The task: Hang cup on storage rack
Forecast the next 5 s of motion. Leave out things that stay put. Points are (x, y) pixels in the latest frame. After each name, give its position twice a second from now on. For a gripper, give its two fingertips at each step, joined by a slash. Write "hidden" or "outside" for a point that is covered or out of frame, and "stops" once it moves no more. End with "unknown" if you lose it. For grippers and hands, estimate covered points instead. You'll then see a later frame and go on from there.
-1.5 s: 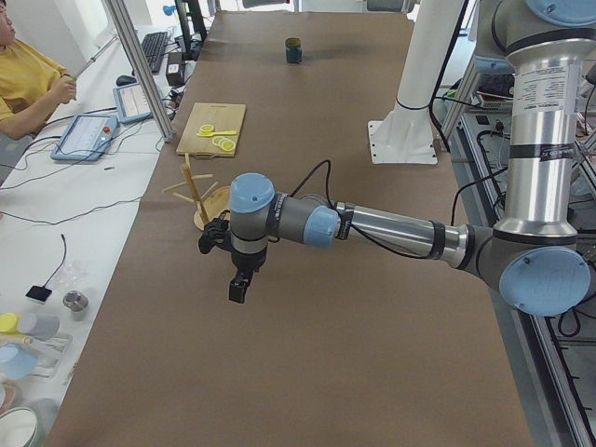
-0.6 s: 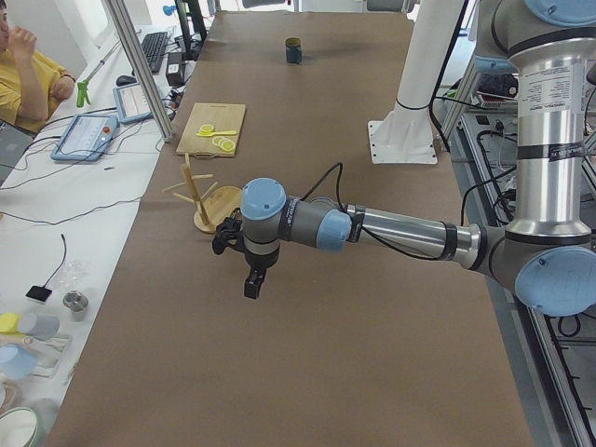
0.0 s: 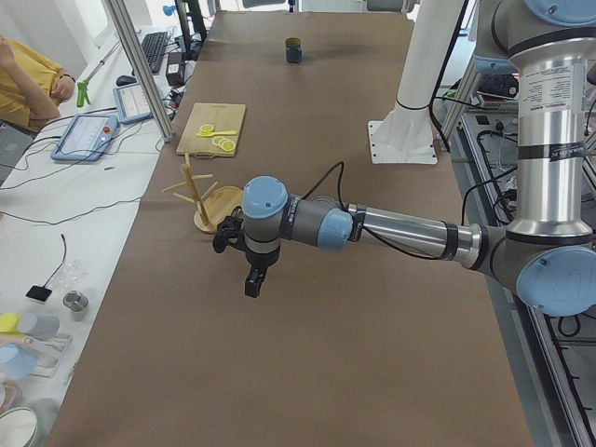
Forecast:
dark blue cup: (293, 50) (293, 50) (293, 50) (292, 51) (291, 51) (290, 61) (289, 78) (288, 96) (293, 109) (298, 121) (302, 133)
robot's left gripper: (255, 293)/(267, 264) (255, 293)/(267, 264) (254, 291)/(267, 262) (254, 290)/(267, 261) (254, 290)/(267, 261) (253, 288)/(266, 259) (253, 287)/(266, 258) (252, 286)/(265, 257) (246, 280)/(259, 252) (243, 269)/(259, 242) (254, 216)/(269, 193)
robot's right gripper: (292, 14)/(294, 8) (292, 30)/(293, 23) (288, 42)/(288, 34) (290, 47)/(291, 39) (291, 48)/(291, 45) (289, 46)/(289, 45) (283, 62)/(283, 62) (288, 92)/(288, 91) (298, 115)/(297, 115) (302, 126)/(301, 126) (296, 108)/(292, 102)

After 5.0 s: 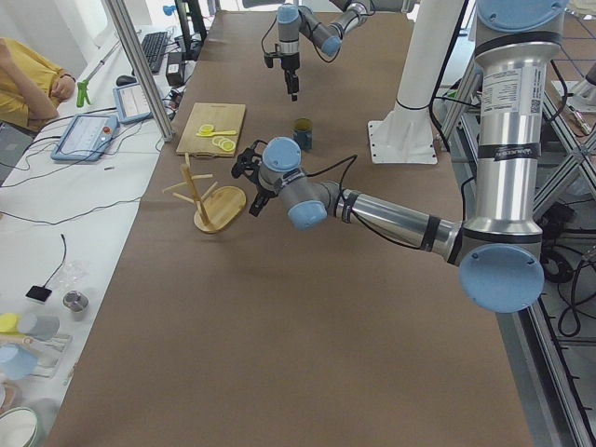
dark blue cup: (303, 134) (303, 134) (303, 134) (303, 134) (303, 134) (303, 134) (303, 134) (300, 132) (296, 128) (261, 132) (223, 137)
robot's left gripper: (255, 213)/(270, 190) (275, 172)/(290, 154) (290, 145)/(305, 133) (305, 145)/(320, 134) (305, 144)/(319, 134) (304, 146)/(317, 138) (304, 146)/(313, 140) (306, 141)/(309, 138) (291, 138)/(294, 134) (256, 140)/(256, 135) (227, 144)/(224, 139)
robot's right gripper: (296, 106)/(291, 99) (284, 64)/(281, 57) (277, 31)/(274, 23) (279, 27)/(275, 19) stops

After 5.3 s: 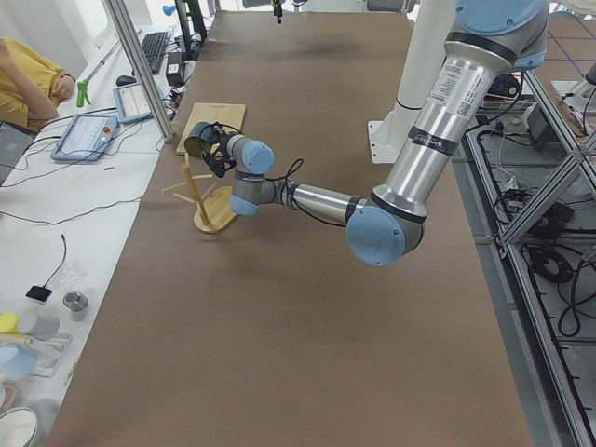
dark blue cup: (199, 140) (195, 145) (190, 149) (187, 155) (185, 161) (187, 164) stops
robot's left gripper: (220, 139)/(216, 135) (210, 138)/(206, 134) (205, 142)/(201, 139) (209, 151)/(204, 149) (213, 157)/(208, 155) (226, 165)/(209, 157) (247, 183)/(231, 171) (254, 217)/(247, 193) (238, 259)/(243, 229) (222, 303)/(231, 275) (223, 312)/(233, 285)
robot's right gripper: (281, 26)/(277, 19) (281, 27)/(277, 19) (281, 27)/(277, 19) (281, 27)/(277, 19) (280, 26)/(277, 19) (280, 26)/(277, 19) (280, 26)/(277, 19) (280, 26)/(277, 19) (279, 25)/(276, 18) (277, 20)/(274, 12) (275, 13)/(272, 5)

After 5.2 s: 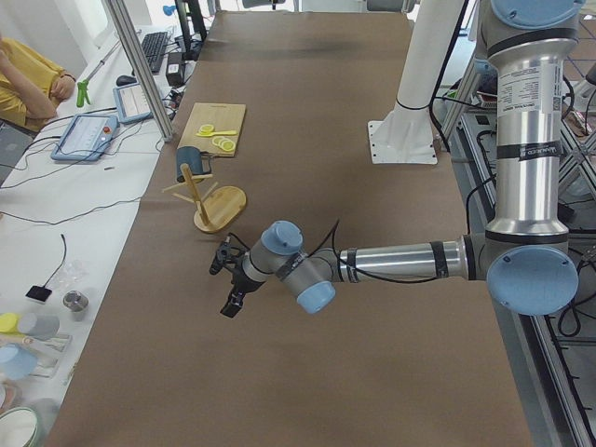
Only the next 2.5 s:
robot's left gripper: (230, 303)/(238, 276) (263, 279)/(266, 250) (274, 289)/(280, 260) (271, 297)/(280, 269) stops

